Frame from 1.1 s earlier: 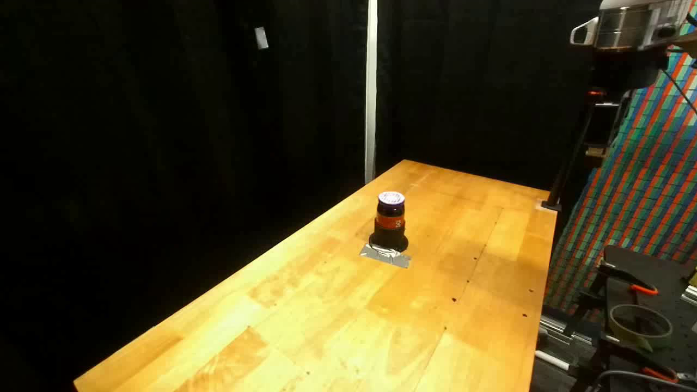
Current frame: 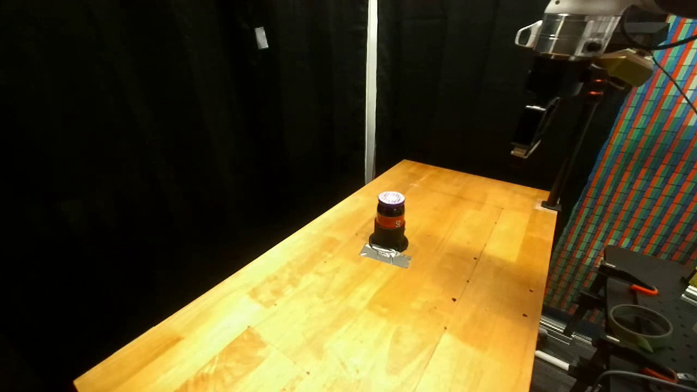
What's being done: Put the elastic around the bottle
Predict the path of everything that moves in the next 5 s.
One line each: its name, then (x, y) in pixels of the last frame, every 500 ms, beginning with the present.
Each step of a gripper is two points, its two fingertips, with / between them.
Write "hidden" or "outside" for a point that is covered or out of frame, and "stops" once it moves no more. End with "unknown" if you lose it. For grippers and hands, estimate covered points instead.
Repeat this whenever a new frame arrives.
thin elastic band: (522, 156) (475, 171) (429, 186) (390, 199) (380, 203) (382, 206) (384, 210) (386, 209) (391, 204) (393, 207) (392, 211)
gripper: (527, 149)/(514, 164) (459, 164)/(449, 180) (422, 176)/(410, 190) (401, 183)/(387, 196) (394, 186)/(378, 198) (389, 193)/(373, 205) (394, 200)/(378, 213) (398, 201)/(382, 214) (411, 203)/(395, 214) (420, 211)/(405, 222) (413, 218)/(396, 229)

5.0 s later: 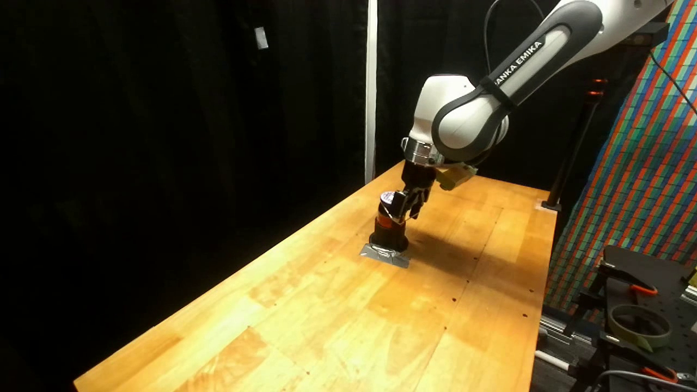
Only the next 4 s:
gripper: (413, 218)/(396, 229) (412, 217)/(393, 227) (412, 215)/(388, 226) (418, 217)/(395, 230) (424, 214)/(412, 230) (418, 212)/(411, 223) (416, 212)/(415, 213) (415, 204)/(414, 205) (413, 199)/(408, 203)

